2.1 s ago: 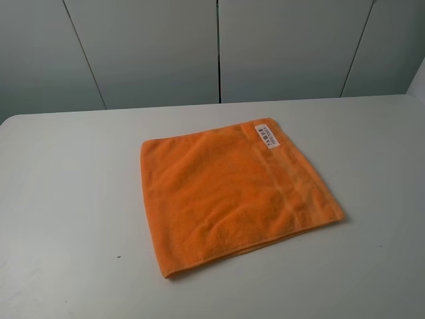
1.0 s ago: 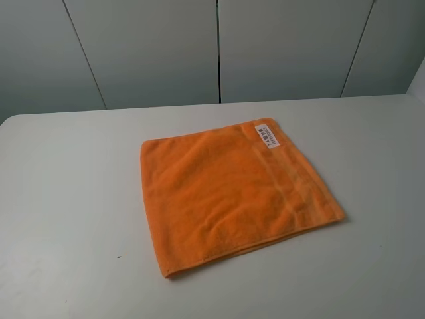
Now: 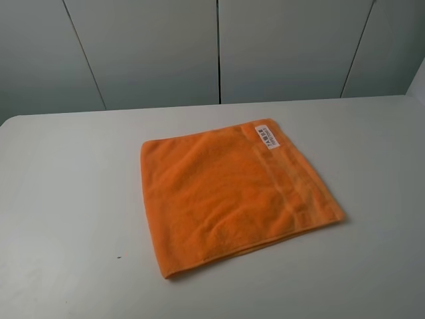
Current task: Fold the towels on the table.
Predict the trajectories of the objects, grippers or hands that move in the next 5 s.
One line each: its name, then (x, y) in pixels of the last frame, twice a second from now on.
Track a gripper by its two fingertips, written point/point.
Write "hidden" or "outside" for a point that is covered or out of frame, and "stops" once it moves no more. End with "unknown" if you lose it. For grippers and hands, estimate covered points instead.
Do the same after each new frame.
left gripper: outside (74, 186)/(81, 177) (100, 202)/(101, 188) (133, 221)/(126, 201) (159, 235)/(146, 205) (162, 239)/(148, 207) (163, 247)/(152, 212) (166, 256)/(158, 218) (170, 273)/(164, 232) (174, 289)/(166, 246) (174, 294)/(166, 251)
right gripper: outside (360, 178)/(369, 169) (354, 198)/(355, 179) (346, 223)/(336, 191) (344, 238)/(329, 199) (342, 240)/(327, 200) (337, 241)/(323, 201) (335, 241)/(320, 201) stops

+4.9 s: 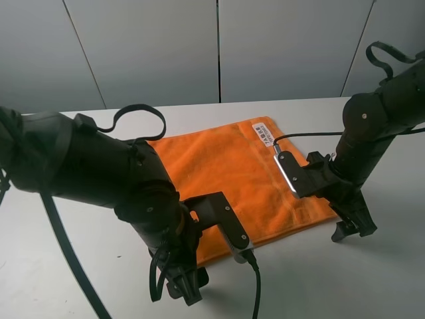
orange towel: (229, 192) (229, 192) (229, 192) (229, 191) (230, 190) (231, 184) (231, 174) (228, 168) (226, 163) (222, 154) (217, 144)
left gripper: (173, 294)/(165, 251) (176, 291)/(168, 249) (178, 292)/(170, 252) (175, 284)/(169, 254) (169, 270)/(166, 256) (161, 247)/(160, 242) (151, 204)/(151, 199) (150, 173)/(149, 168) (155, 155)/(154, 149) (155, 139)/(154, 134) (153, 125)/(152, 120)
right gripper: (333, 240)/(319, 200) (333, 240)/(319, 200) (333, 240)/(319, 200) (328, 232)/(317, 201) (319, 218)/(314, 202) (317, 209)/(315, 200) (317, 182)/(317, 174) (305, 155)/(306, 148) (297, 143)/(298, 137) (289, 134)/(289, 128) (281, 128)/(281, 122)

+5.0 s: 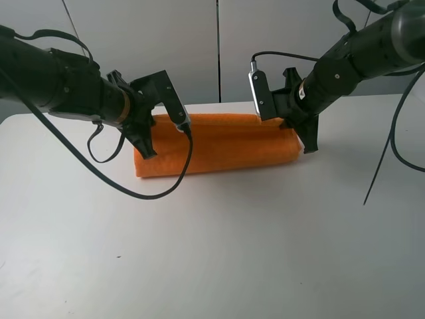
orange towel: (216, 144) (218, 142) (219, 141) (213, 138) (202, 136) stops
left gripper: (153, 125)/(151, 120) (159, 125)/(157, 120) (165, 125)/(163, 120) (166, 130)/(159, 117) (158, 137)/(146, 111) (152, 132)/(138, 111) (156, 124)/(126, 116) (140, 133)/(108, 132) (143, 145)/(113, 143) (145, 151)/(116, 150) (145, 150)/(117, 149)
right gripper: (281, 128)/(281, 122) (281, 130)/(281, 124) (282, 132)/(281, 126) (287, 136)/(284, 123) (294, 137)/(288, 111) (284, 118)/(289, 98) (264, 117)/(294, 104) (249, 124)/(288, 123) (248, 121)/(288, 124) (248, 119)/(287, 122) (247, 126)/(286, 132)

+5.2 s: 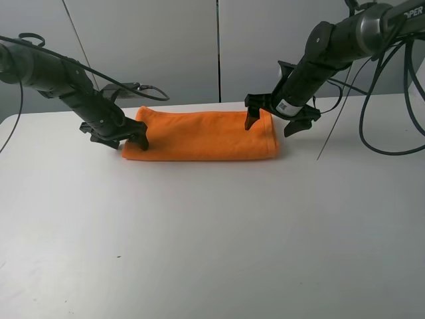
orange towel: (202, 136) (202, 136) (202, 136) (202, 136) (201, 136) (199, 136) (196, 136) (193, 136) (187, 135) (178, 134) (170, 132)
right gripper: (246, 130)/(286, 136) (246, 134)/(285, 141) (246, 136)/(284, 144) (243, 134)/(281, 143) (234, 130)/(275, 140) (223, 127)/(269, 137) (231, 129)/(253, 132) (237, 131)/(246, 129) (225, 123)/(232, 121) (203, 113)/(210, 113) (182, 106)/(190, 108)

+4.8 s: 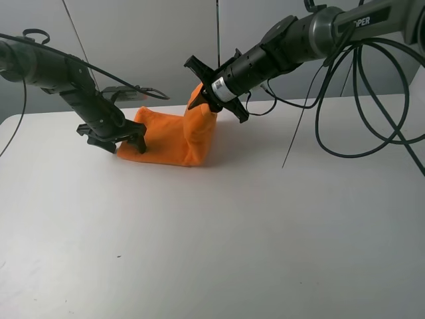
orange towel: (173, 132) (168, 132) (165, 135) (162, 138) stops
left gripper: (143, 152)/(114, 153) (143, 152)/(114, 153) (143, 152)/(114, 153) (143, 152)/(114, 153) (143, 152)/(114, 153) (143, 153)/(114, 153) (129, 143)/(97, 144) (108, 114)/(73, 117) (86, 80)/(48, 87) (75, 61)/(36, 70) (72, 56)/(33, 66)
right gripper: (189, 108)/(197, 110) (175, 103)/(184, 107) (168, 111)/(176, 114) (161, 118)/(169, 122) (160, 117)/(168, 121) (160, 124)/(167, 129) (159, 127)/(167, 132) (138, 116)/(154, 129) (110, 101)/(136, 125) (98, 107)/(130, 133) (90, 114)/(125, 138)

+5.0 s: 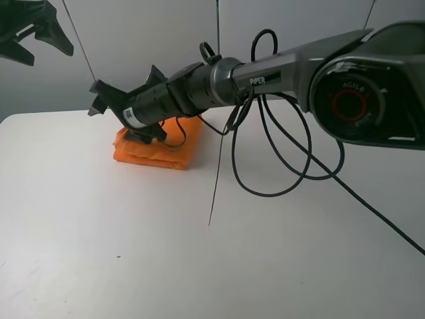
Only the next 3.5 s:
left gripper: (72, 55)/(33, 65) (60, 80)/(18, 90) (5, 120)/(0, 128) outside outside outside outside outside
right gripper: (89, 114)/(124, 138) (192, 91)/(233, 97) (361, 86)/(380, 93) outside outside outside outside outside

